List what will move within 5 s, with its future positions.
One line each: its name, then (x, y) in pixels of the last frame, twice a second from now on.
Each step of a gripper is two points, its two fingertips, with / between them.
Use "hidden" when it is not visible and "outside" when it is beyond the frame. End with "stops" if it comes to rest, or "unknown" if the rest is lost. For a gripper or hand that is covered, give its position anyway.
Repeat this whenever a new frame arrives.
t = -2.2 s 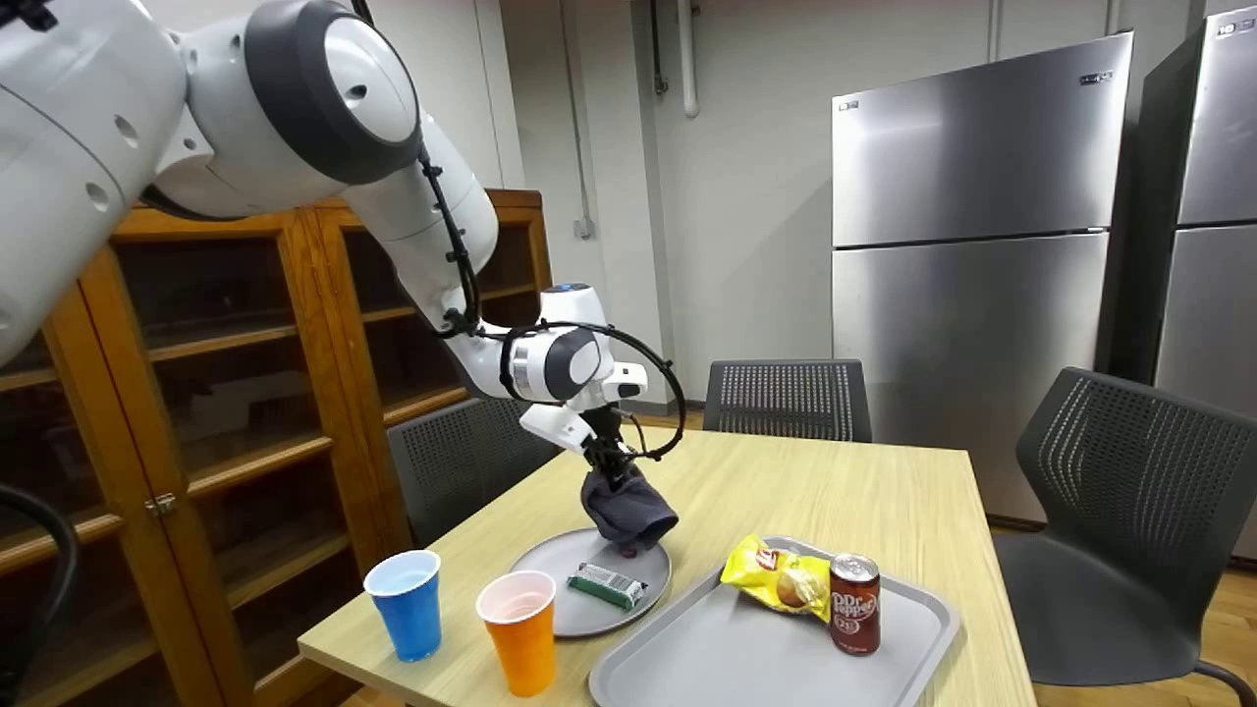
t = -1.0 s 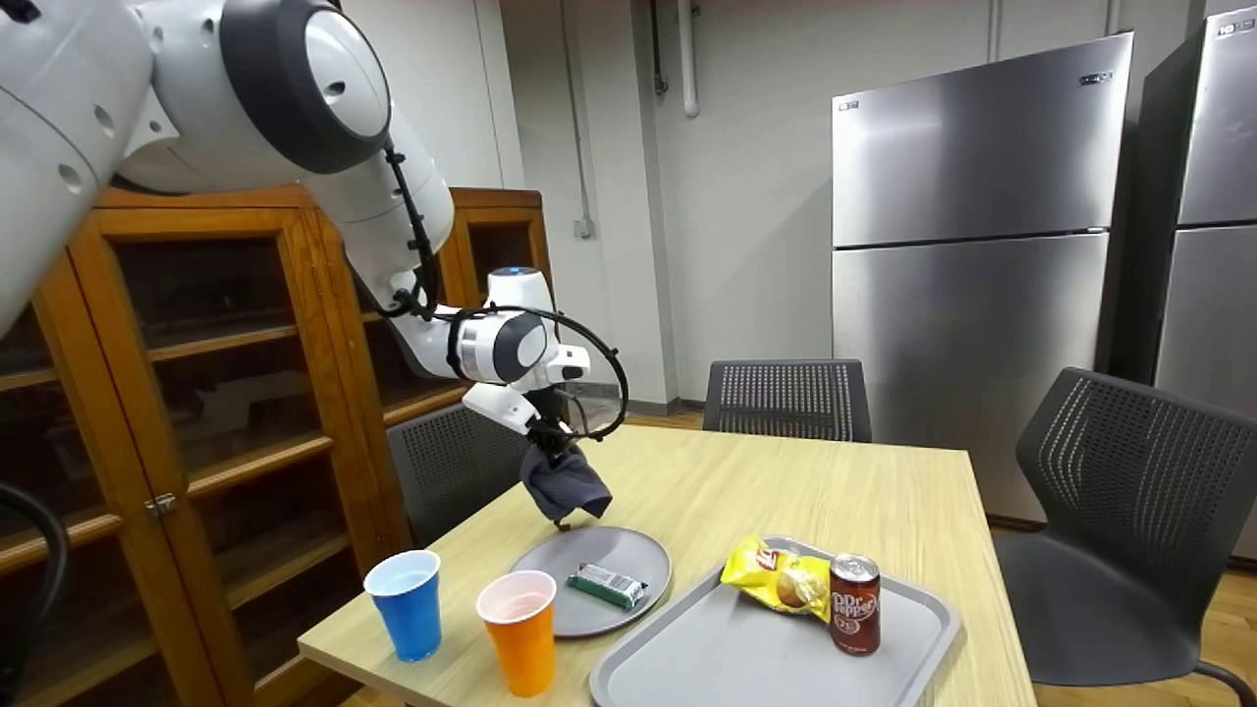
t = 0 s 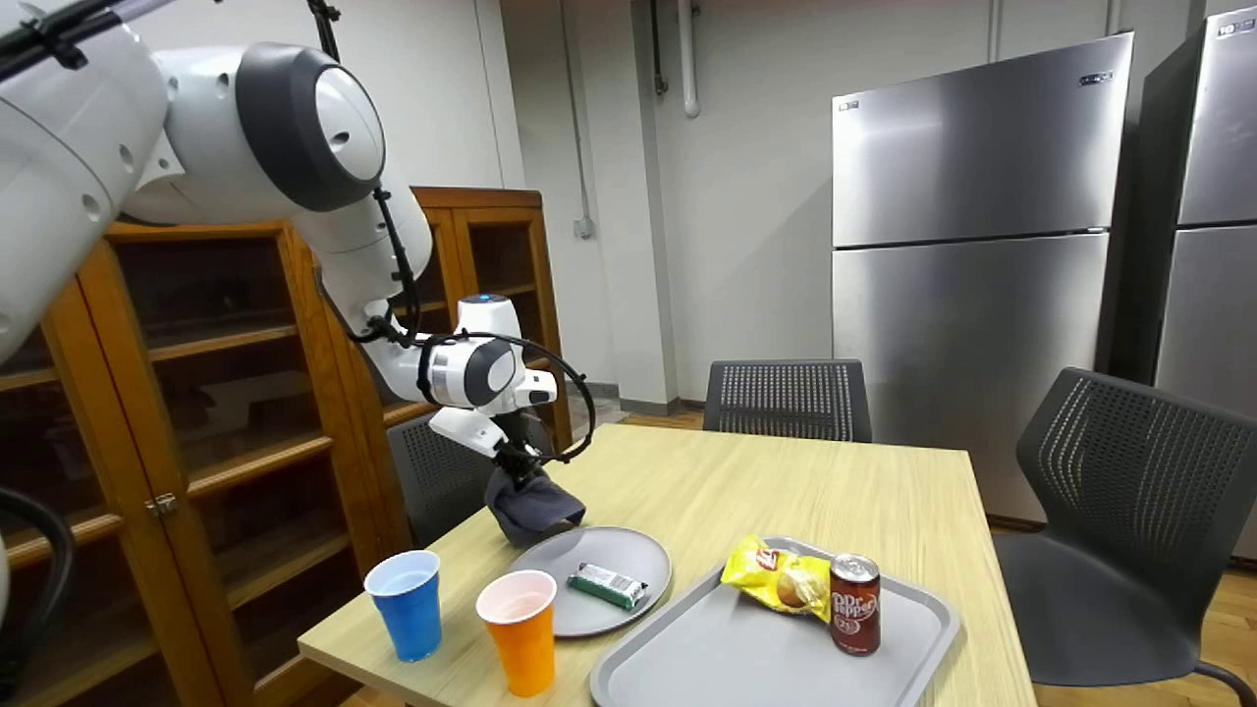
gripper: (521, 486)/(518, 485) (521, 490)/(514, 487) (534, 483)/(506, 472) (557, 469)/(522, 453) (587, 480)/(560, 458) (594, 503)/(580, 475) (591, 511)/(579, 483) (593, 521)/(583, 492) (602, 550)/(600, 519) (602, 571)/(608, 540) (602, 577)/(610, 545)

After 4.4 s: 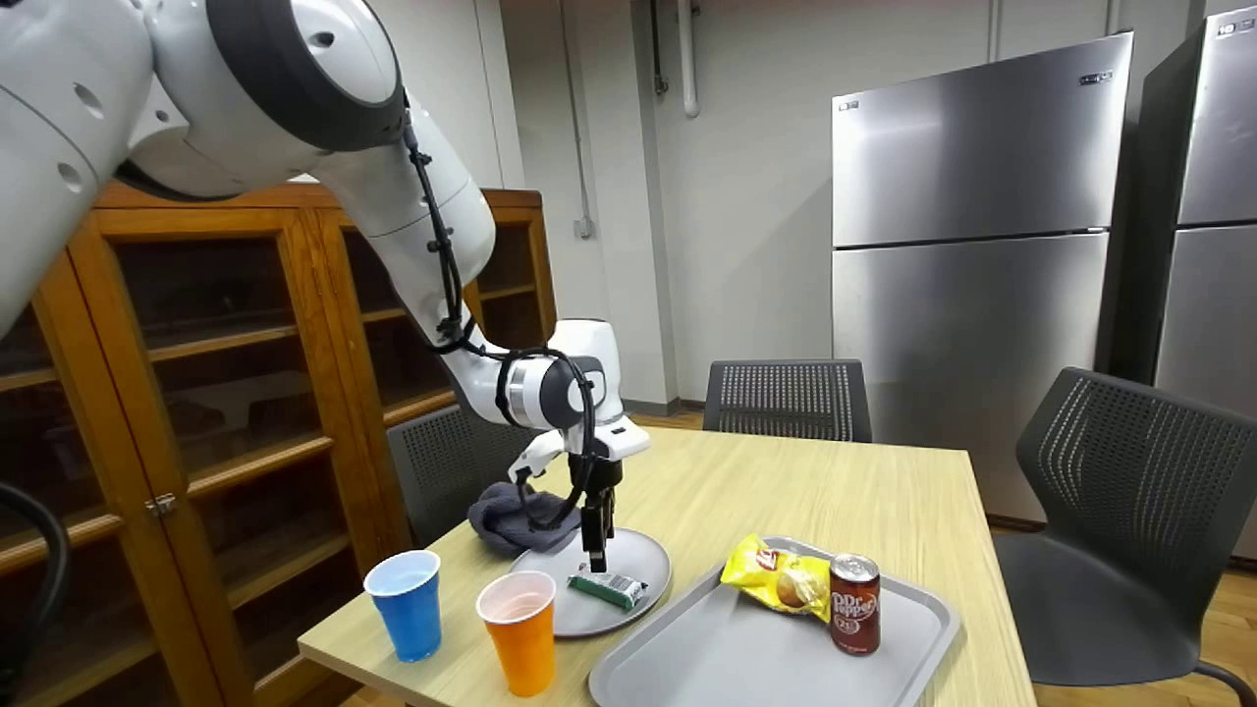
green snack bar: (607, 585) (607, 585) (607, 585) (607, 585) (607, 585) (607, 585) (609, 585) (609, 583) (583, 570) (556, 555) (527, 542)
gripper: (602, 569)/(607, 538) (601, 576)/(610, 544) (601, 584)/(611, 552) (599, 593)/(608, 560) (599, 592)/(608, 560) (600, 593)/(609, 561) (602, 592)/(608, 573) (603, 589)/(607, 576) (599, 576)/(602, 563) (567, 551)/(570, 538) (526, 549)/(527, 537)

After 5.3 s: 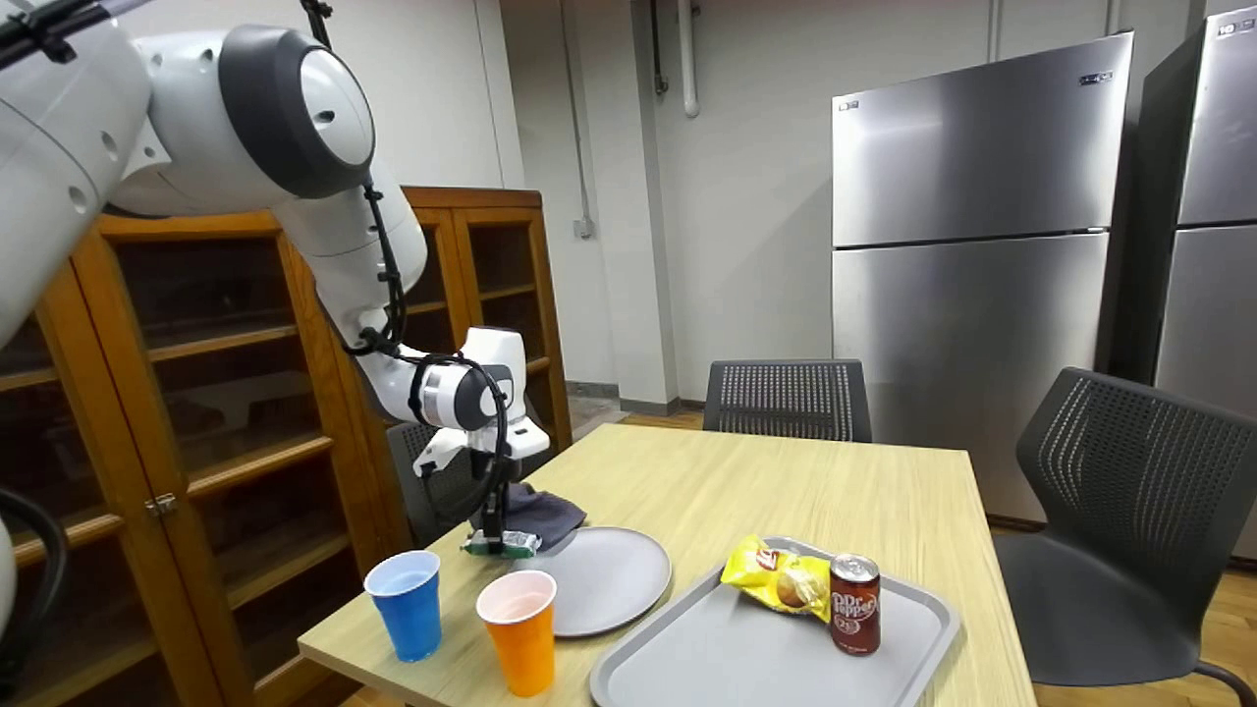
green snack bar: (501, 542) (464, 551) (448, 568) stops
gripper: (500, 549)/(501, 537) (461, 555)/(462, 543) (444, 571)/(446, 559) (442, 575)/(444, 559) (441, 568)/(446, 540) (448, 554)/(451, 528) (477, 527)/(476, 502) (520, 512)/(512, 490) (571, 506)/(555, 486) (611, 494)/(592, 474) (640, 487)/(621, 467)

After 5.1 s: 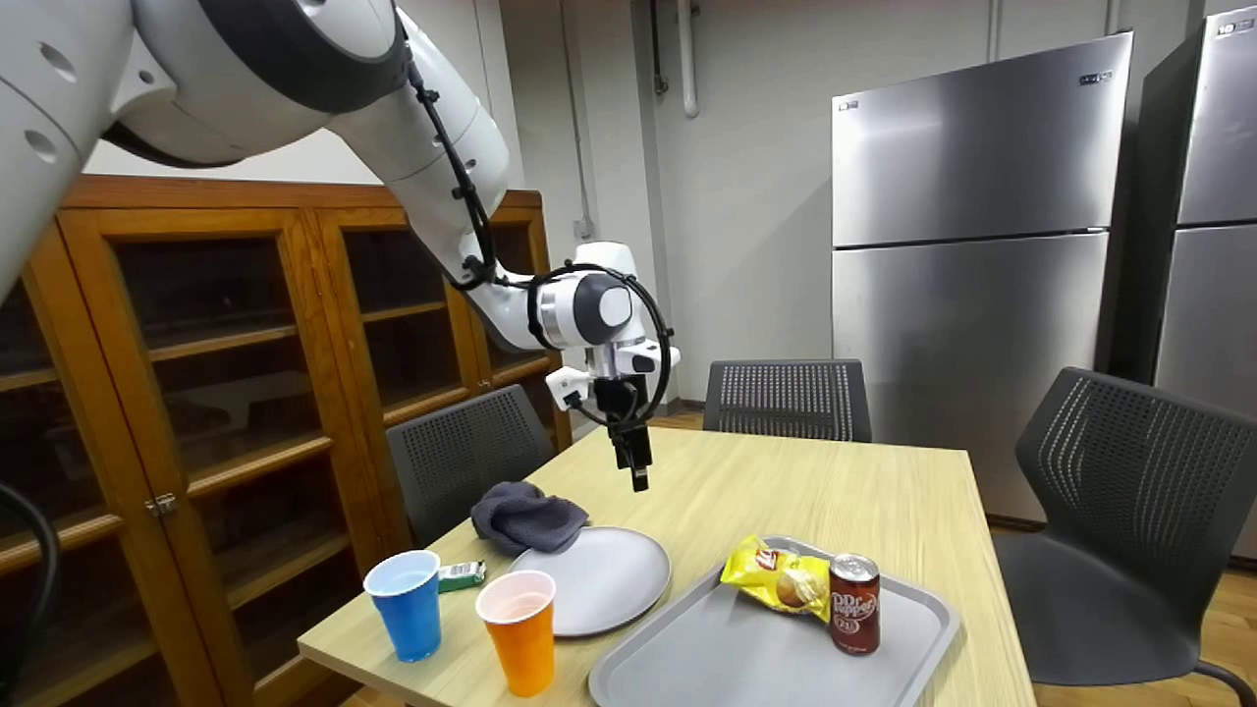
gripper: (644, 488)/(625, 468) (644, 489)/(625, 469) (656, 486)/(637, 465) (697, 483)/(677, 460) (736, 488)/(710, 464) (781, 495)/(753, 469) (811, 509)/(781, 480) (837, 528)/(806, 496) (862, 554)/(830, 518) (863, 576)/(832, 539) (864, 588)/(833, 549)

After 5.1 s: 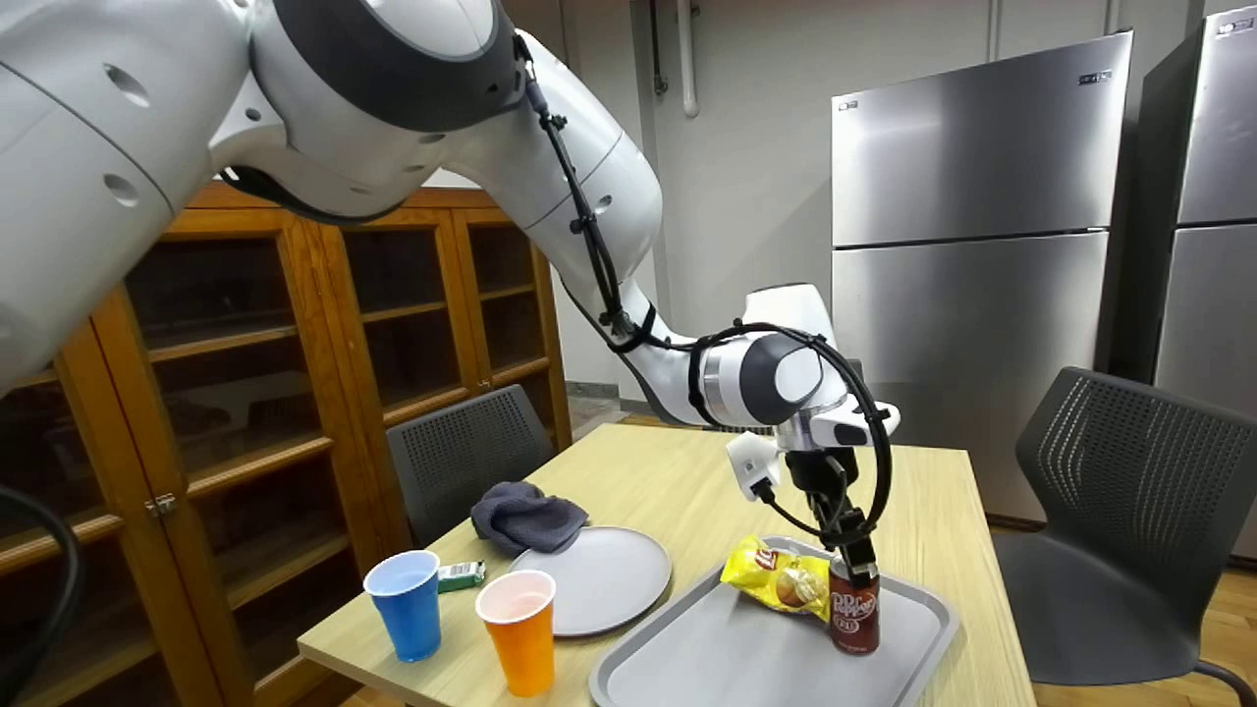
Dr Pepper can: (854, 605) (854, 605) (854, 605) (854, 605) (854, 605) (856, 601) (859, 591) (856, 554) (832, 537) (782, 529) (734, 533)
gripper: (865, 590)/(834, 551) (870, 594)/(840, 556) (870, 595)/(840, 557) (868, 614)/(838, 575) (867, 614)/(841, 580) (866, 612)/(844, 586) (872, 599)/(848, 574) (874, 562)/(847, 539) (850, 547)/(821, 525) (800, 537)/(771, 517) (753, 538)/(724, 521)

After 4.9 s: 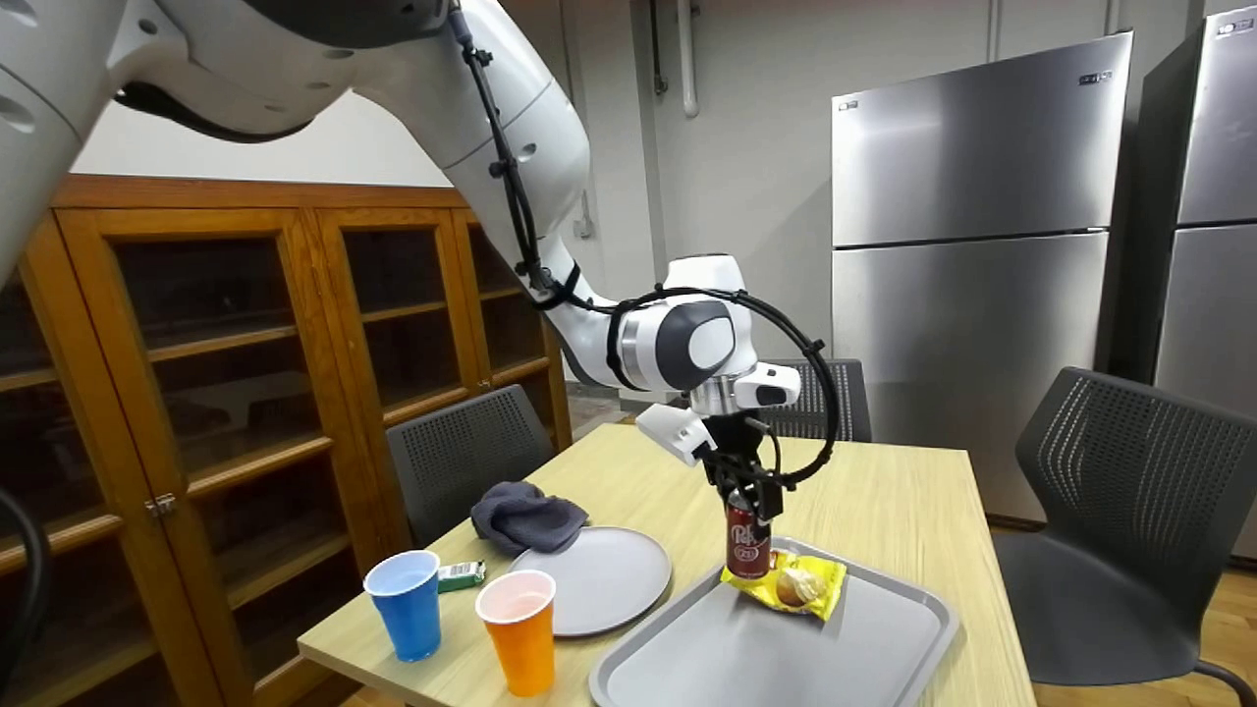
Dr Pepper can: (746, 532) (698, 534) (667, 535) (637, 535) (607, 536) (592, 538) (587, 546) (593, 554) stops
gripper: (765, 539)/(736, 520) (716, 539)/(688, 522) (678, 544)/(650, 530) (647, 541)/(619, 528) (623, 537)/(596, 525) (607, 535)/(580, 524) (603, 546)/(575, 535) (607, 550)/(579, 540) (612, 559)/(583, 549) (626, 536)/(583, 522) (638, 515)/(591, 503)

